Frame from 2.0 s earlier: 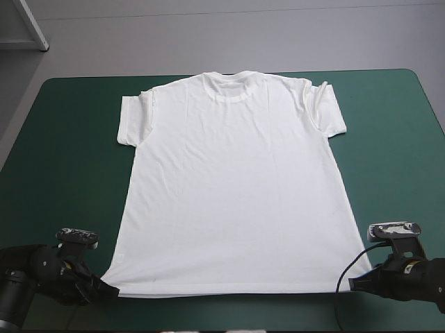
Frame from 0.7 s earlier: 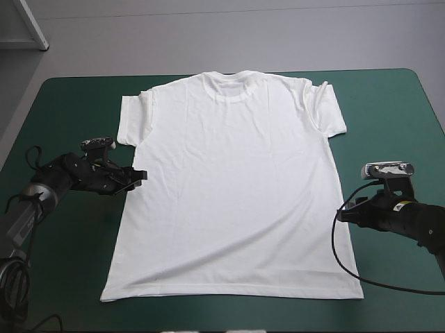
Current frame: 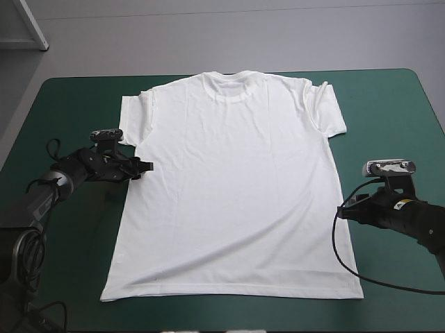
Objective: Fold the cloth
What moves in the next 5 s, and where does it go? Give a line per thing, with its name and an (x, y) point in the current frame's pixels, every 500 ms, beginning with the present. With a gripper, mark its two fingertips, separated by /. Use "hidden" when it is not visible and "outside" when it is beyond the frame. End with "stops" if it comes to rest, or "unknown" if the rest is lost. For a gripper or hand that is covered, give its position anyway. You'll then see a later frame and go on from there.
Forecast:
white T-shirt: (234, 185) (234, 185) (234, 185) (234, 185) (234, 185) (234, 185) (234, 183) (230, 171) (263, 164) (279, 167) (277, 170)
left gripper: (129, 177)/(140, 176) (134, 172)/(137, 172) (134, 171)/(136, 171) (134, 171)/(136, 171) (134, 171)/(136, 171) (134, 171)/(136, 171) (132, 162)/(134, 163) (111, 133)/(113, 134) (69, 84)/(71, 86) (85, 87)/(89, 89) (122, 112)/(127, 112)
right gripper: (348, 202)/(368, 199) (348, 202)/(368, 200) (350, 178)/(370, 174) (338, 164)/(355, 163) (327, 165)/(343, 163) (324, 166)/(333, 165) (330, 154)/(333, 153) (336, 119)/(339, 118) (354, 79)/(357, 78) (360, 79)/(362, 77) (360, 93)/(363, 91)

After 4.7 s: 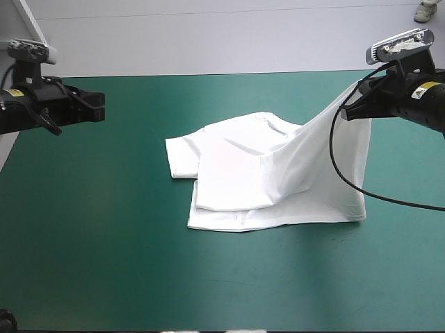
left gripper: (99, 96)/(103, 99) (133, 119)/(139, 118) (166, 143)/(176, 138) (177, 168)/(189, 161) (173, 194)/(186, 186) (170, 220)/(183, 212) (173, 232)/(187, 225) (183, 229)/(197, 223) (193, 221)/(202, 217) (198, 219)/(200, 219) (198, 219)/(200, 219)
right gripper: (359, 84)/(362, 83) (360, 97)/(364, 96) (361, 111)/(366, 109) (360, 122)/(368, 119) (357, 131)/(370, 127) (355, 140)/(371, 136) (352, 167)/(371, 163) (352, 199)/(371, 195) (355, 221)/(374, 217) (356, 228)/(374, 226) (350, 212)/(361, 211)

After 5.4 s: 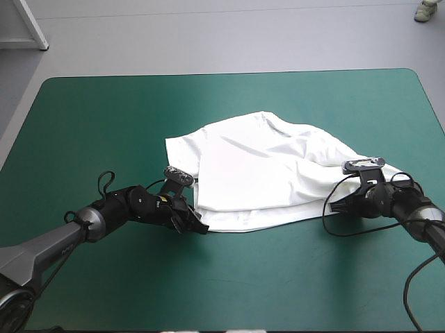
white T-shirt: (275, 174) (269, 171) (264, 153) (252, 126) (238, 150) (217, 162) (220, 175) (231, 190) (242, 206) (245, 210) (245, 210)
left gripper: (197, 220)/(200, 220) (182, 195)/(184, 197) (128, 111)/(131, 113) (30, 38)/(32, 40) outside outside outside outside (157, 113)/(167, 117) (137, 105)/(152, 110) (128, 218)/(145, 224)
right gripper: (352, 205)/(355, 204) (365, 187)/(368, 186) (384, 151)/(387, 149) (426, 105)/(430, 103) outside (426, 71)/(429, 69) (397, 82)/(401, 80) (359, 96)/(363, 95) (321, 110)/(325, 110) (322, 108)/(336, 110) (332, 175)/(350, 176)

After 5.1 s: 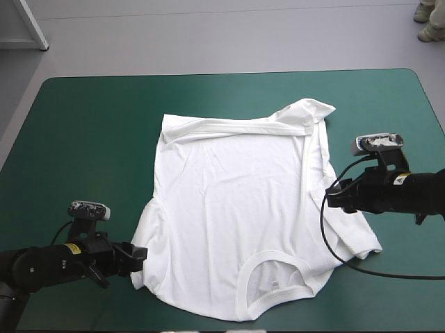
white T-shirt: (245, 210) (245, 210) (245, 210) (245, 210) (245, 209) (246, 207) (248, 169) (237, 124) (204, 103) (230, 142) (243, 168)
left gripper: (127, 247)/(145, 253) (134, 264)/(150, 267) (139, 266)/(150, 268) (143, 265)/(149, 267) (145, 264)/(148, 266) (145, 261)/(148, 263) (146, 184)/(149, 186) (75, 72)/(79, 75) outside outside (98, 54)/(103, 56)
right gripper: (334, 192)/(353, 193) (342, 209)/(359, 214) (345, 226)/(362, 230) (348, 242)/(364, 245) (353, 252)/(365, 253) (359, 248)/(363, 247) (357, 172)/(360, 171) (381, 89)/(385, 87) outside outside (392, 33)/(396, 31)

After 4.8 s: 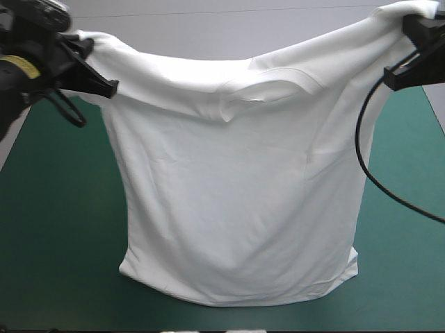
white T-shirt: (243, 164) (242, 174) (241, 184) (240, 194) stops
left gripper: (89, 42)/(92, 45) (109, 67)/(115, 69) (128, 92)/(137, 94) (147, 117)/(159, 118) (129, 123)/(144, 127) (118, 193)/(135, 196) (119, 258)/(136, 259) (126, 272)/(142, 272) (133, 270)/(138, 270) stops
right gripper: (405, 21)/(409, 19) (376, 48)/(381, 47) (346, 76)/(353, 75) (316, 103)/(325, 102) (321, 94)/(335, 95) (330, 120)/(346, 123) (343, 161)/(361, 165) (346, 174)/(364, 178) (350, 196)/(368, 200) (347, 244)/(363, 244) (341, 257)/(357, 256)

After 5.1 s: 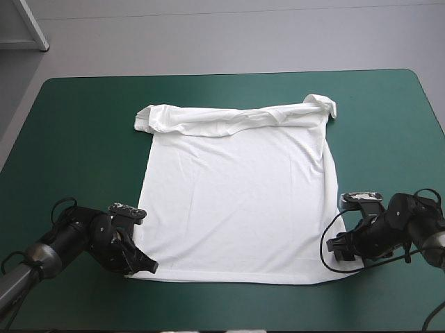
white T-shirt: (240, 194) (240, 186) (234, 123) (228, 74) (225, 104) (243, 118) (238, 57) (226, 41) (231, 68) (234, 109) (234, 153)
left gripper: (134, 269)/(137, 270) (132, 235)/(135, 236) (86, 108)/(89, 109) (46, 0)/(49, 0) outside outside outside (99, 0)/(102, 0) (113, 63)/(115, 65) (109, 141)/(112, 143) (102, 219)/(104, 221)
right gripper: (341, 257)/(357, 256) (344, 230)/(348, 230) (379, 108)/(382, 106) (408, 3)/(412, 1) outside outside outside (337, 8)/(340, 7) (345, 37)/(348, 36) (350, 128)/(353, 127) (353, 228)/(356, 228)

